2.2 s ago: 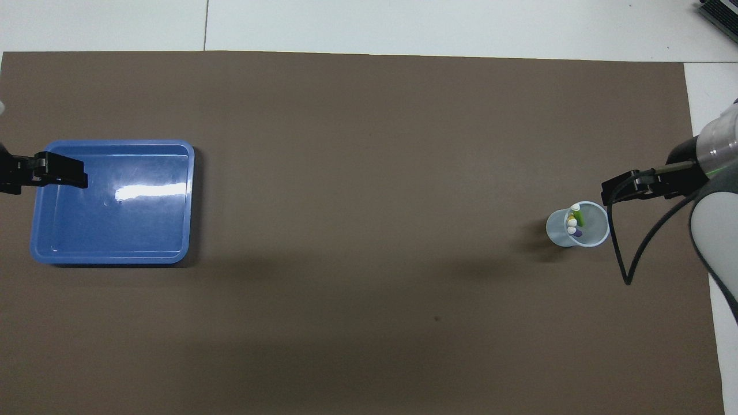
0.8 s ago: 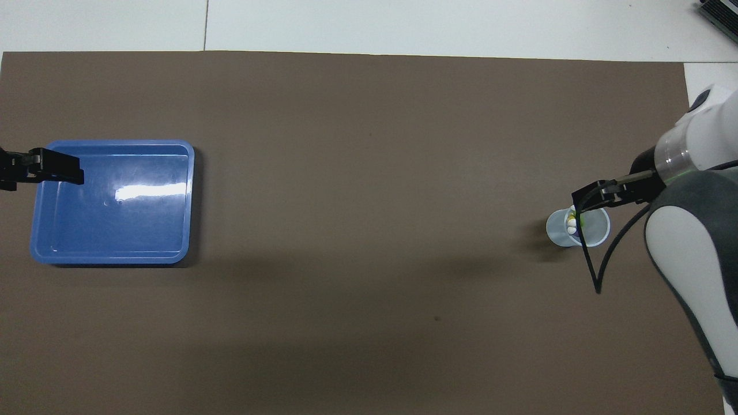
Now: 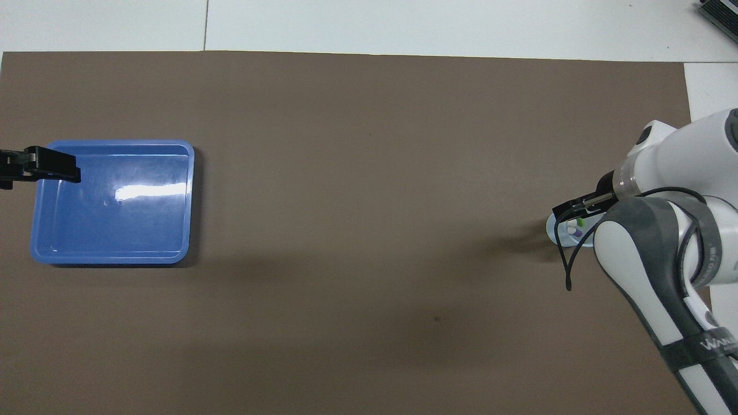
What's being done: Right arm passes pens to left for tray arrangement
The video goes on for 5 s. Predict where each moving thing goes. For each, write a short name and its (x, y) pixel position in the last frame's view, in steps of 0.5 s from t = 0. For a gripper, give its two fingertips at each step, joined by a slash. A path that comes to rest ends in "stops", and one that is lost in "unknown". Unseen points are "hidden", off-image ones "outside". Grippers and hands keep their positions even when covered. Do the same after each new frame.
yellow pen: (568, 221) hidden hidden hidden (572, 216) (580, 215) (590, 216) (593, 217) (597, 217) (575, 215) (495, 206)
green pen: (578, 218) (578, 218) (578, 218) (578, 218) (578, 218) (581, 219) (585, 230) stops
robot's left gripper: (73, 174)/(8, 181) (72, 175)/(8, 181) (78, 174)/(14, 181) (83, 173)/(20, 179) (87, 174)/(25, 180) (106, 172)/(49, 182) (158, 170)/(106, 186) (187, 181)/(145, 202) (200, 183)/(163, 209) (211, 181)/(182, 213) (229, 178)/(208, 216)
robot's right gripper: (600, 205)/(559, 216) (589, 219)/(562, 226) (581, 221)/(563, 225) (580, 219)/(563, 223) (577, 219)/(568, 221) (594, 216)/(586, 221) (614, 213)/(607, 219) (614, 211)/(607, 217) (625, 209)/(617, 215) (609, 209)/(601, 215) (514, 207)/(505, 209)

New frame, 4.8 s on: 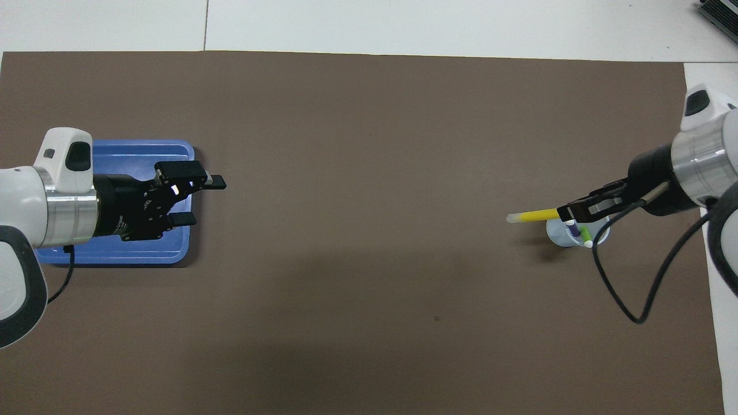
yellow pen: (544, 214) (446, 196) (393, 186) (342, 190) stops
robot's left gripper: (220, 181)/(194, 215) (235, 180)/(219, 221) (279, 173)/(272, 220) (304, 168)/(307, 215) (320, 170)/(331, 216) (336, 180)/(344, 221) (341, 178)/(348, 211) (346, 179)/(349, 195) (345, 178)/(348, 193) stops
robot's right gripper: (568, 210)/(559, 214) (465, 193)/(456, 192) (409, 189)/(400, 185) (358, 200)/(350, 195) stops

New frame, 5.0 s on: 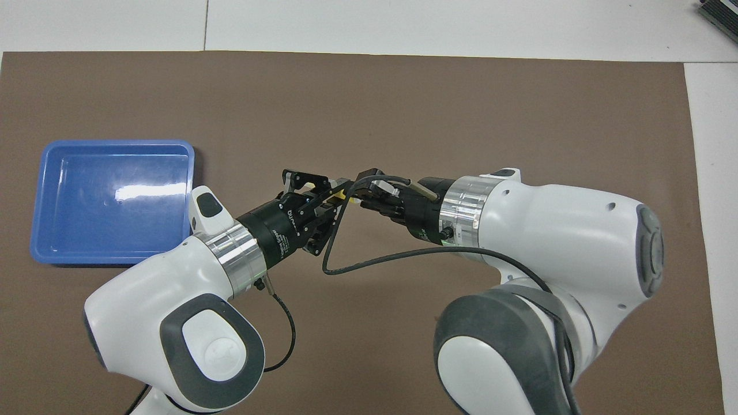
yellow pen: (339, 193) (322, 189) (272, 198) (229, 209) (174, 212) (147, 214) (141, 208) (147, 200) (156, 198) stops
robot's left gripper: (345, 179)/(347, 189) (341, 179)/(342, 189) (288, 197)/(284, 206) (243, 214)/(236, 220) (182, 221)/(173, 224) (155, 226)/(146, 226) (148, 218)/(139, 219) (155, 210)/(147, 210) (164, 206)/(156, 207) (167, 207)/(159, 208) (173, 208)/(153, 208)
robot's right gripper: (364, 200)/(348, 189) (421, 216)/(376, 201) (517, 211)/(471, 229) (574, 207)/(533, 235) (585, 213)/(553, 233) (584, 215)/(556, 231) (576, 218)/(556, 229) (575, 220)/(560, 228) (579, 215)/(572, 220) (601, 204)/(593, 210) (591, 199)/(583, 207)

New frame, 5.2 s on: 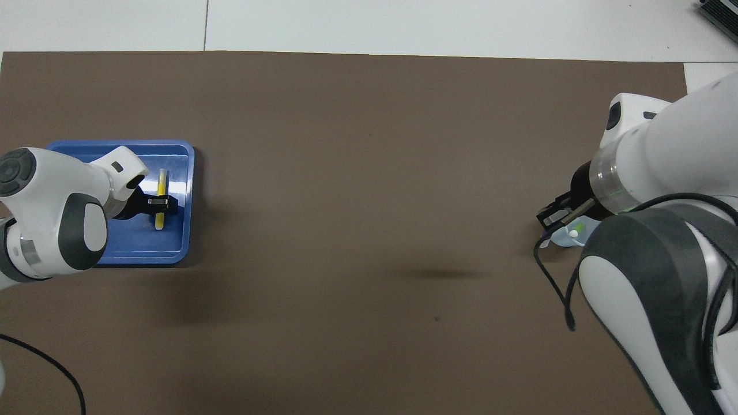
purple pen: hidden (490, 237) (418, 224) (378, 213) (364, 206) (356, 203) (338, 183) (322, 185) stops
robot's left gripper: (174, 208)/(151, 208) (175, 196)/(149, 199) (173, 181)/(138, 188) (179, 160)/(148, 181) (196, 140)/(178, 181) (223, 128)/(223, 177) (255, 139)/(266, 190) (301, 164)/(314, 213) (304, 161)/(318, 210) (307, 159)/(322, 204) (310, 161)/(323, 200)
robot's right gripper: (558, 207)/(549, 213) (504, 220)/(495, 221) (432, 211)/(422, 208) (397, 203)/(389, 197) (390, 203)/(383, 197) (382, 198)/(376, 191) (369, 182)/(365, 174) (352, 186)/(348, 178) (353, 187)/(349, 179) (353, 188)/(348, 180) (348, 192)/(344, 183)

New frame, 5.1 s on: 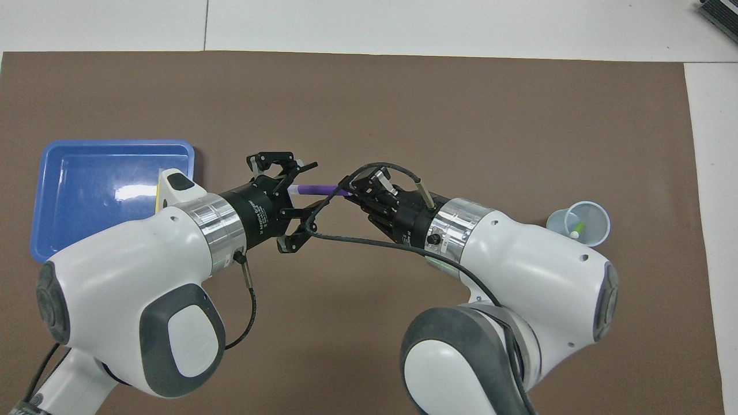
purple pen: (322, 190) (322, 188) (320, 189) (310, 193) (249, 209) (176, 223) (140, 222) (116, 216) (117, 212) stops
robot's left gripper: (311, 163)/(323, 198) (321, 178)/(324, 189) (320, 178)/(324, 189) (311, 184)/(313, 195) (256, 197)/(253, 207) (181, 218)/(174, 223) (137, 224)/(128, 226) (118, 216)/(110, 217) (122, 210)/(114, 210) (123, 208)/(115, 209) (128, 206)/(107, 207)
robot's right gripper: (348, 192)/(344, 183) (350, 189)/(346, 181) (352, 194)/(344, 176) (401, 215)/(368, 186) (481, 226)/(436, 231) (557, 210)/(517, 235) (573, 215)/(537, 244) (583, 219)/(555, 243) (584, 222)/(560, 243) (581, 227)/(568, 239) (580, 226)/(572, 234)

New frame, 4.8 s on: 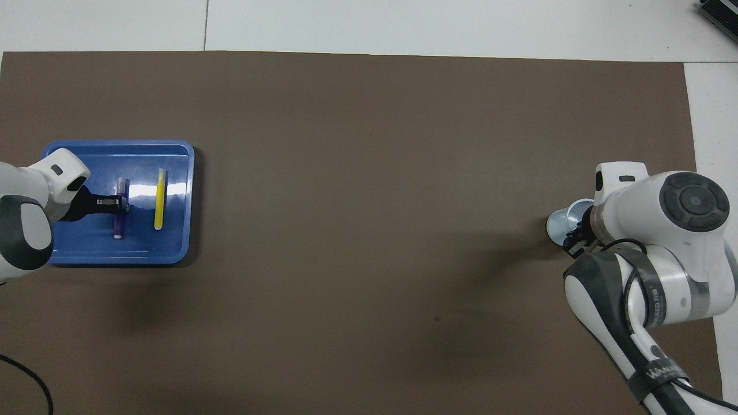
green pen: hidden hidden hidden (592, 211) (555, 209) (480, 211) (409, 207) (366, 203) (339, 190) (331, 194) (331, 195)
robot's left gripper: (124, 206)/(113, 207) (130, 204)/(103, 206) (125, 191)/(96, 196) (126, 173)/(95, 186) (140, 154)/(114, 178) (153, 134)/(136, 172) (191, 122)/(183, 169) (229, 119)/(234, 168) (270, 141)/(281, 187) (299, 152)/(312, 198) (318, 166)/(332, 209)
robot's right gripper: (580, 227)/(571, 236) (580, 226)/(573, 233) (592, 221)/(586, 228) (604, 201)/(597, 209) (567, 198)/(560, 206) (487, 205)/(478, 208) (423, 201)/(414, 200) (386, 205)/(378, 200) (355, 197)/(349, 189) stops

